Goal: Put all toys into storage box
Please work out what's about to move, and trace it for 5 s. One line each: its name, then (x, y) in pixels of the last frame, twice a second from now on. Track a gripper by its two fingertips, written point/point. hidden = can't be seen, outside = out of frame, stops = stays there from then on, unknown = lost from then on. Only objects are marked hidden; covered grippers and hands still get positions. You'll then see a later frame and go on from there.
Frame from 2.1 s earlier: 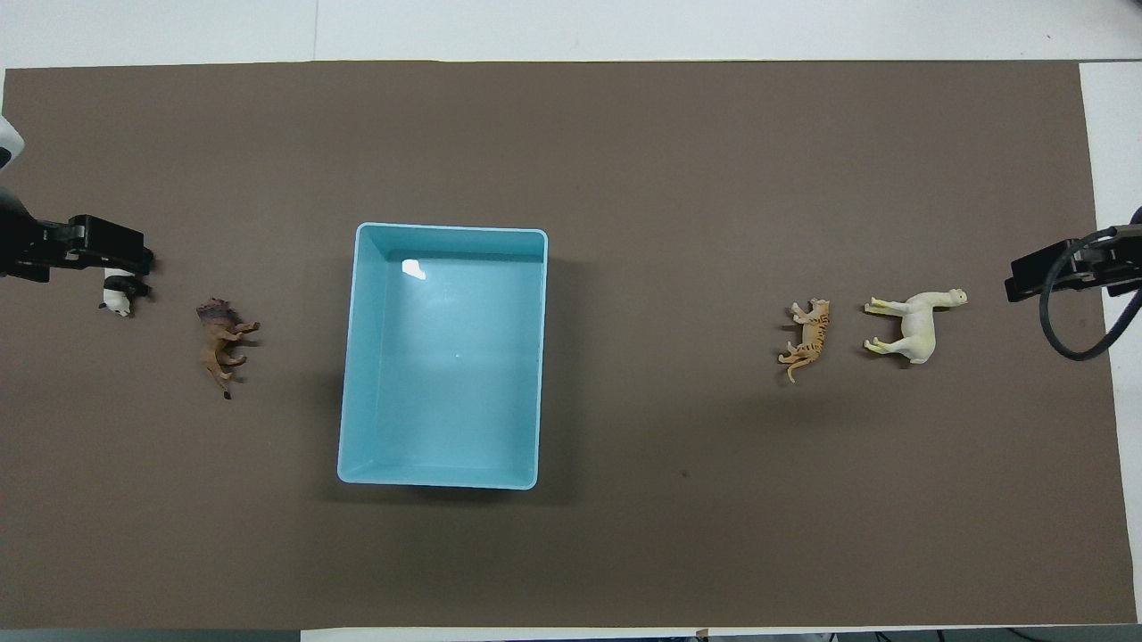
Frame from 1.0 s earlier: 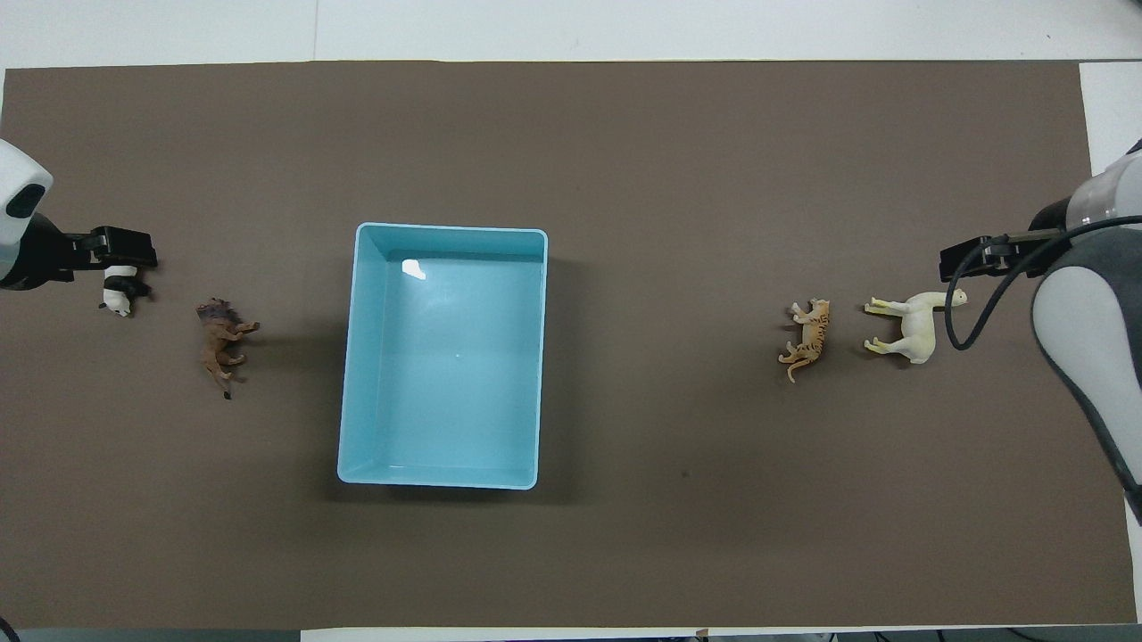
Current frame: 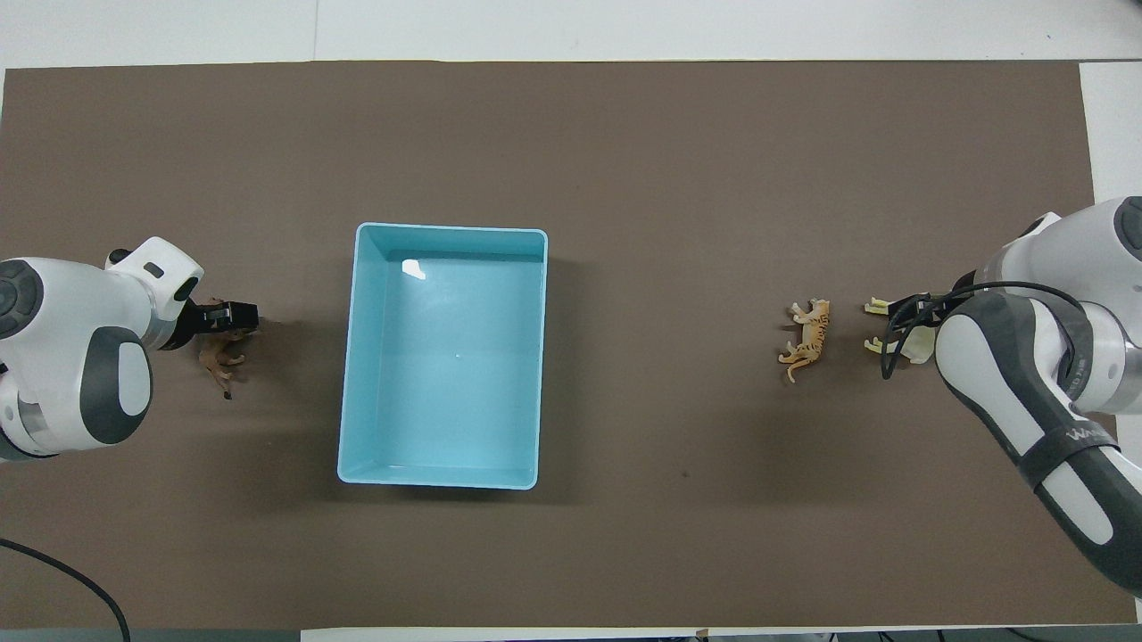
brown toy lion: (223, 341) (221, 326) (292, 303) (427, 315) (469, 333) (469, 333) hidden (468, 320) (466, 303) stops
cream toy llama: (915, 326) (916, 326) (926, 316) (915, 269) (778, 247) (562, 292) (453, 326) hidden (450, 426) stops
black and white toy panda: (123, 285) (123, 285) (123, 285) hidden hidden (123, 285) (123, 285) (123, 285) (127, 285) (172, 282) (259, 275)
robot's left gripper: (247, 319)/(186, 329) (231, 314)/(200, 319) (291, 248)/(261, 265) (427, 274)/(384, 300) (270, 231)/(201, 264) (137, 234)/(67, 248) (148, 253)/(83, 261) (153, 265)/(90, 274) (152, 273)/(108, 279) (145, 269)/(119, 274) (246, 241)/(218, 255)
robot's right gripper: (961, 323)/(896, 323) (955, 326)/(892, 325) (944, 319)/(915, 319) (942, 255)/(910, 253) (809, 228)/(776, 223) (578, 280)/(544, 272) (470, 339)/(437, 331) (506, 357)/(436, 336) (731, 242)/(645, 234) (842, 233)/(765, 229) (862, 302)/(795, 296)

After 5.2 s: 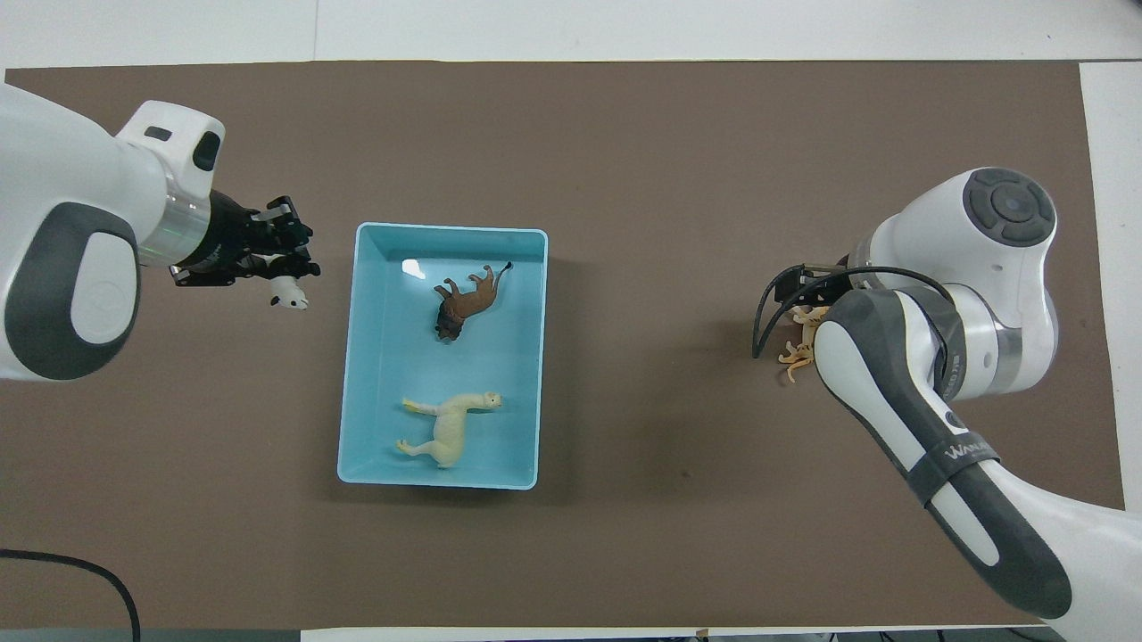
brown toy lion: (466, 303) (471, 303) (498, 300) (498, 300) (498, 300) (498, 300) (498, 300) hidden hidden (498, 300) (498, 300)
black and white toy panda: (285, 273) (395, 312) (405, 335) stops
orange toy tiger: (808, 337) (808, 337) (809, 336) (811, 330) (804, 280) (665, 265) (490, 295) (466, 356) (468, 371) stops
robot's left gripper: (300, 252)/(272, 268) (407, 288)/(364, 313) (395, 278)/(329, 318) (244, 278)/(160, 308) (146, 295)/(55, 312) (144, 288)/(50, 302) (145, 293)/(52, 302) (150, 296)/(57, 304) (149, 271)/(57, 280) stops
robot's right gripper: (853, 312)/(787, 303) (844, 320)/(781, 312) (837, 329)/(777, 321) (814, 329)/(792, 326) (831, 278)/(811, 275) (670, 242)/(648, 236) (494, 281)/(472, 274) (494, 312)/(453, 305) (607, 277)/(529, 267) (905, 211)/(810, 209) (1106, 266)/(1008, 267)

